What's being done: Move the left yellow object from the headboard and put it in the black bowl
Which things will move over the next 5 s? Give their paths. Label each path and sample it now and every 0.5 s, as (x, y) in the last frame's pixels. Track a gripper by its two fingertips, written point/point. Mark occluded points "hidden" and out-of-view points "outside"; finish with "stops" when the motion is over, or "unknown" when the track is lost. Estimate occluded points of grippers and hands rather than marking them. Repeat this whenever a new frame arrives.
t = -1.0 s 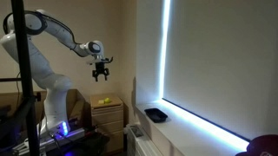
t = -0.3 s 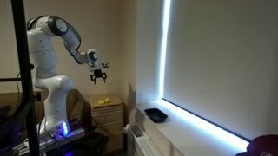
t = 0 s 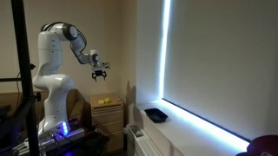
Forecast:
yellow sponge: (101, 102) (101, 102) (101, 102) (101, 102) (101, 102) (101, 102) (101, 102) (101, 102) (101, 102) (101, 98) (100, 95)
gripper: (104, 80)/(97, 81) (101, 83)/(93, 83) (95, 94)/(88, 93) (99, 99)/(92, 98) (102, 101)/(95, 101) (104, 100)/(97, 101) (104, 101)/(97, 102) (104, 103)/(97, 103) (104, 103)/(98, 104) (100, 103)/(99, 104) (100, 99)/(99, 99)

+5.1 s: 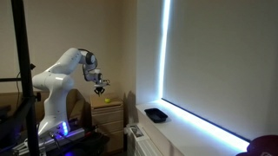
yellow sponge: (99, 94) (99, 92) (99, 90) (105, 96) (113, 102) (123, 106) (132, 107) (140, 106) (148, 105) (152, 105) (155, 108)
gripper: (101, 96)/(100, 96) (98, 90)/(97, 90) (98, 91)/(97, 90) (104, 99)/(103, 99) (109, 106)/(108, 105) (116, 108)/(115, 108) (134, 108)/(134, 108) (135, 111)/(134, 111) (145, 108)/(145, 108) (146, 108)/(147, 107) (151, 111)/(152, 110)

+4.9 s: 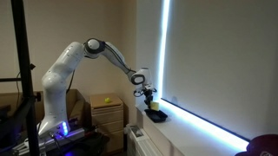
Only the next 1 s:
yellow sponge: (154, 106) (157, 112) (159, 111)
gripper: (150, 108)/(150, 108) (154, 114)/(155, 114) (156, 113)/(157, 112)

